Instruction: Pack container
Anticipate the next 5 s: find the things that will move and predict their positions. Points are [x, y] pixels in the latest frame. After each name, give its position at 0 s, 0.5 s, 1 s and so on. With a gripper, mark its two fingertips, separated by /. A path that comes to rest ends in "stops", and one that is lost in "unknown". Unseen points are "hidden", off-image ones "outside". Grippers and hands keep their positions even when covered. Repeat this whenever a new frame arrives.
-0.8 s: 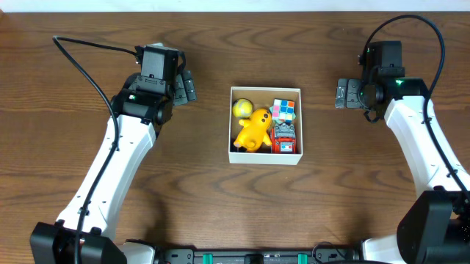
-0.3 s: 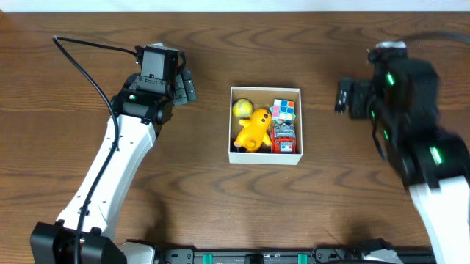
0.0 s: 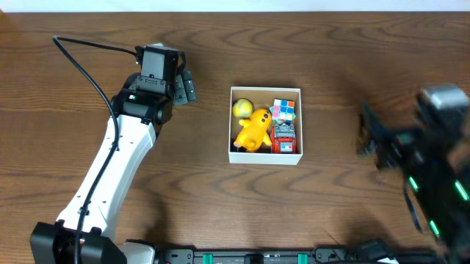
robot's left gripper: [144, 88]/[182, 82] [144, 88]/[182, 82] [144, 88]/[182, 82] [144, 88]/[182, 82] [144, 88]/[182, 82] [144, 88]/[182, 82] [144, 88]/[182, 82] [88, 91]/[138, 79] [28, 192]/[82, 175] [74, 160]/[112, 142] [103, 160]/[133, 143]
robot's right gripper: [363, 109]/[419, 101] [374, 167]/[427, 159] [350, 143]/[393, 142] [344, 146]/[383, 146] stops

